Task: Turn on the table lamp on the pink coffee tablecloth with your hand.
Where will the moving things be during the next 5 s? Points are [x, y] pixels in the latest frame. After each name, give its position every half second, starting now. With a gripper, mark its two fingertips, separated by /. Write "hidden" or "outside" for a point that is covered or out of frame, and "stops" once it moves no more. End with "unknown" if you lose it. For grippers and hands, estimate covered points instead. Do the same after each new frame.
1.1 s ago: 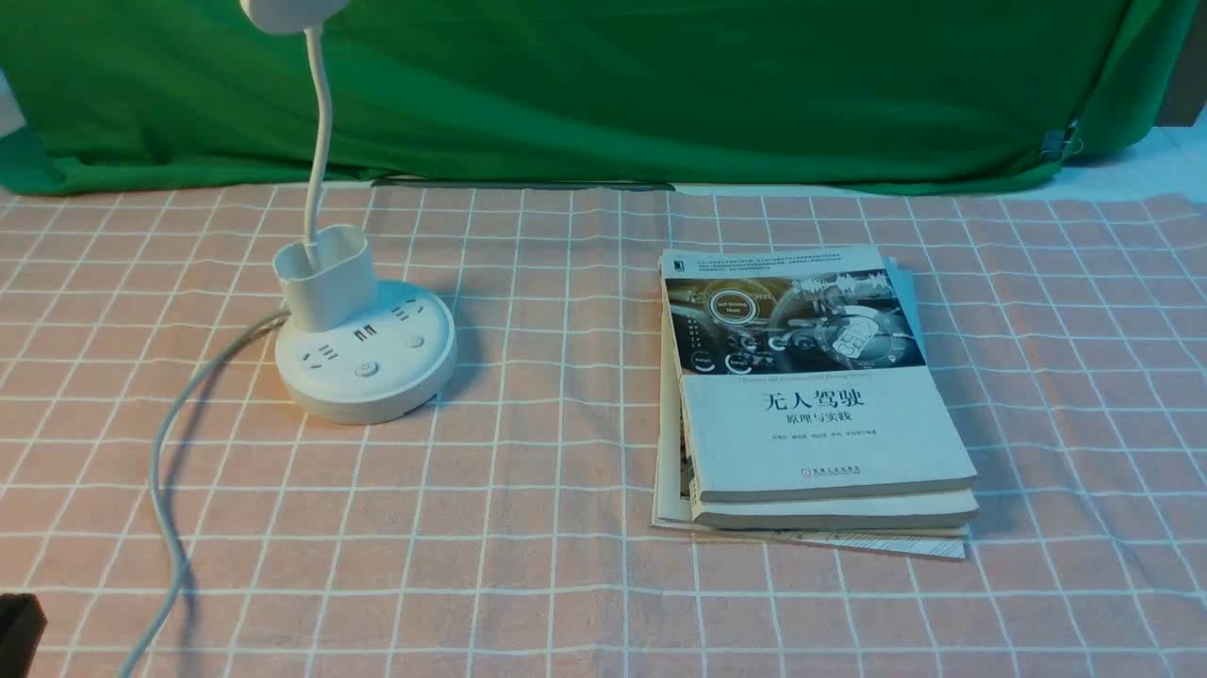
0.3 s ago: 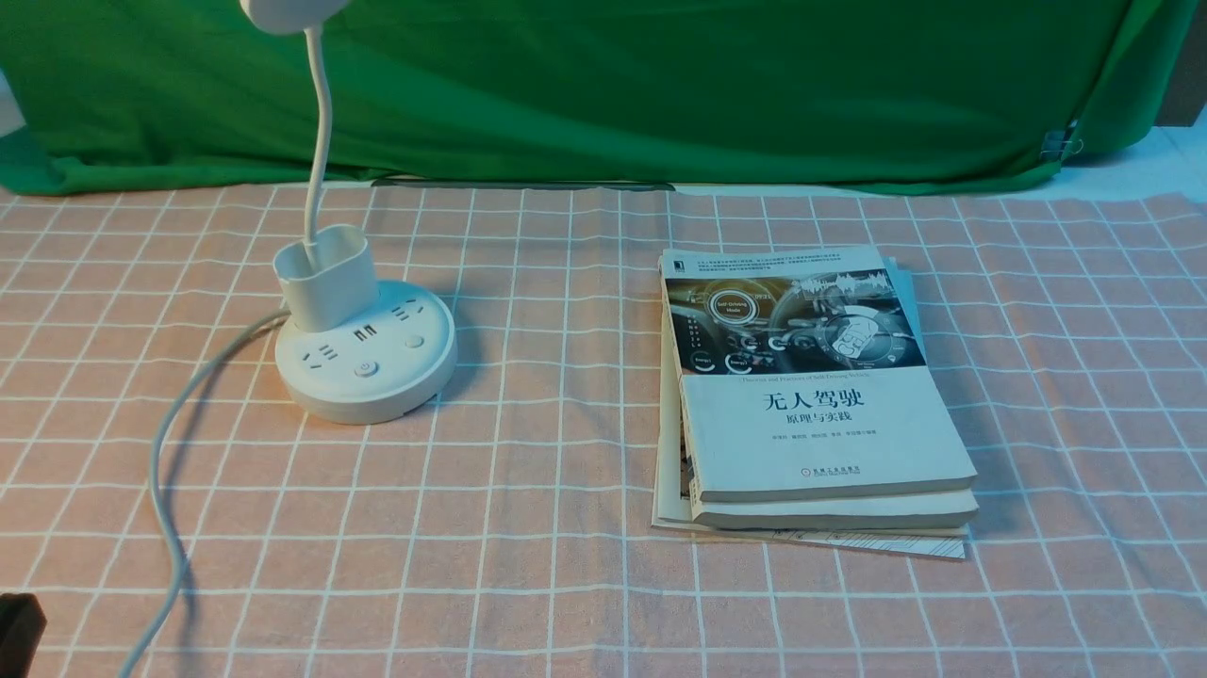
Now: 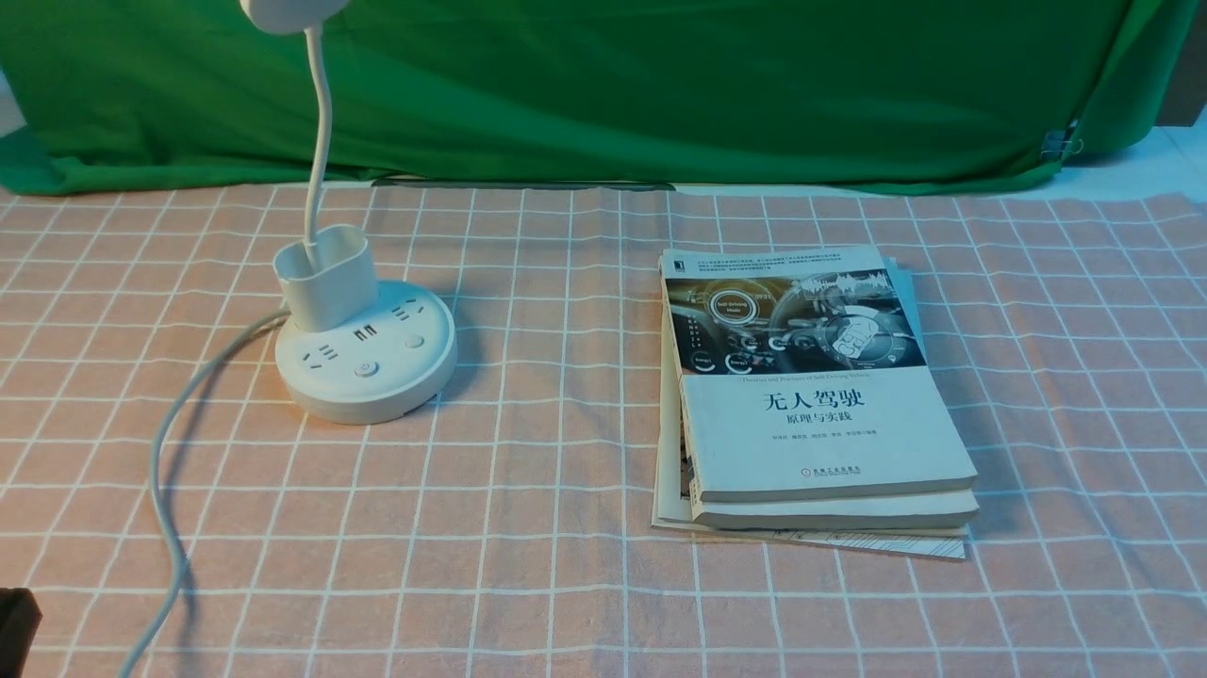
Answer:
robot's left gripper: outside outside outside outside [314, 347]/[318, 347] [416, 324]/[419, 324] [426, 312]/[428, 313] [434, 316]/[437, 316] [421, 313]/[424, 314] [422, 328]/[425, 329] [473, 391]/[476, 391]

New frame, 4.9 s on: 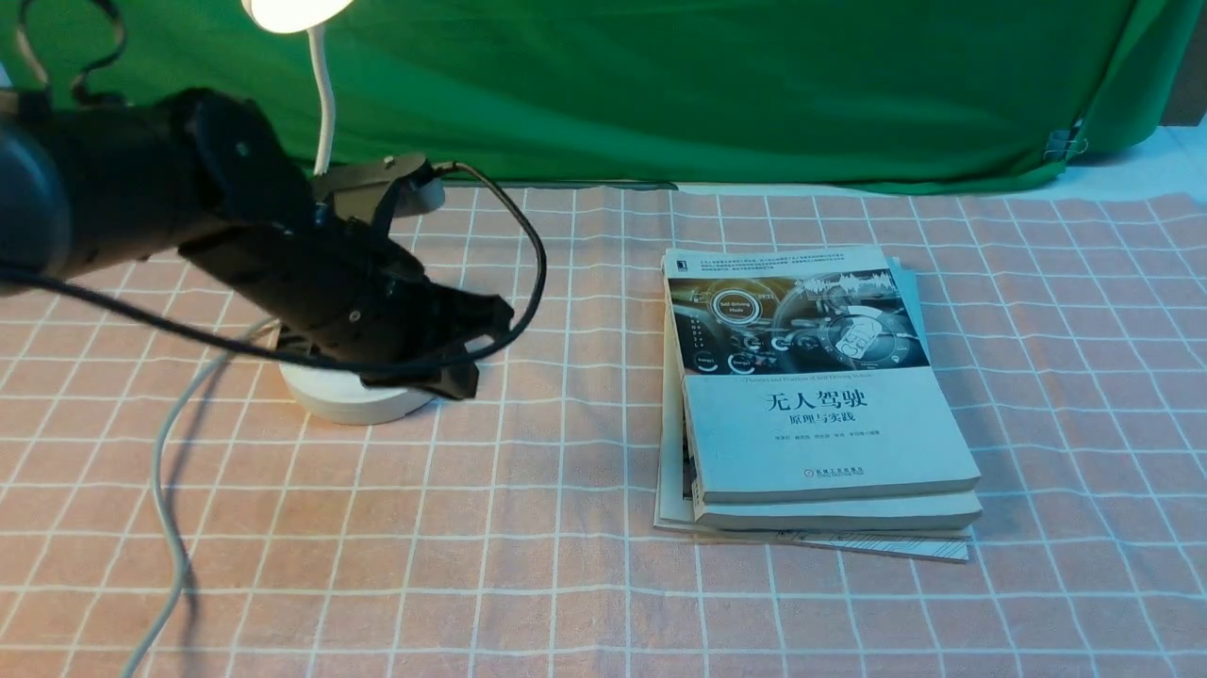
robot's left gripper: [465, 371]/[468, 371] [434, 297]/[437, 300] [110, 352]/[115, 355] [57, 519]/[62, 521] outside [49, 621]/[54, 621] [25, 622]/[29, 623] stops

